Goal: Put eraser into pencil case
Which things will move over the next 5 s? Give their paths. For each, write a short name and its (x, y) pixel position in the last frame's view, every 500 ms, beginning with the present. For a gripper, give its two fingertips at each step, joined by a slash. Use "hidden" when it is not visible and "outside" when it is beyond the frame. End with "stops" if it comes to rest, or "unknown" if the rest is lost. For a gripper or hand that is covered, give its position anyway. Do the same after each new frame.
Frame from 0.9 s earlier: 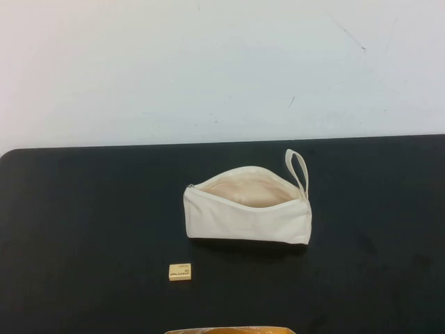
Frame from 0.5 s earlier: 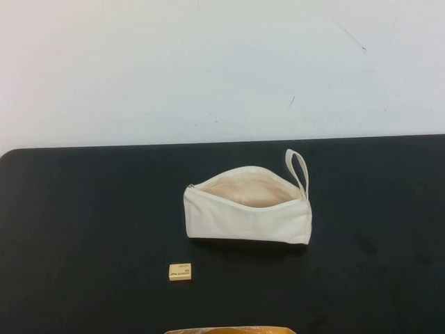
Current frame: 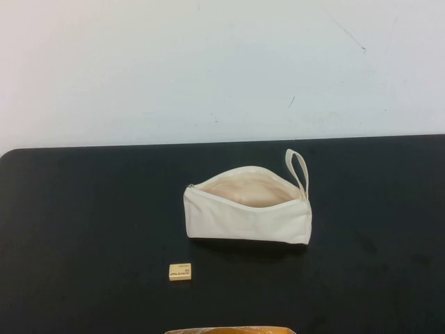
robot's left gripper: outside outside outside outside outside outside outside outside (87, 258)/(87, 258) (147, 263)/(175, 272) (169, 270)/(201, 277)

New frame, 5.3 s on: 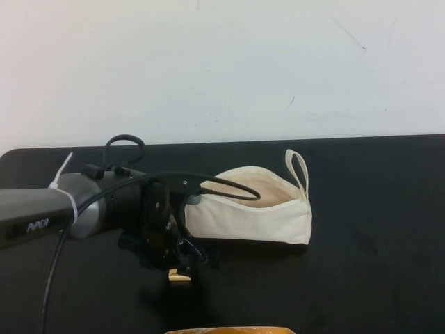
small yellow eraser: (180, 272) (176, 239) hidden hidden hidden hidden hidden hidden hidden hidden hidden
robot's left gripper: (176, 270)/(195, 274) (171, 227)/(190, 232) (210, 152)/(229, 155) (234, 169)/(258, 175) (201, 153)/(202, 153) (106, 211)/(106, 211) outside outside outside outside outside

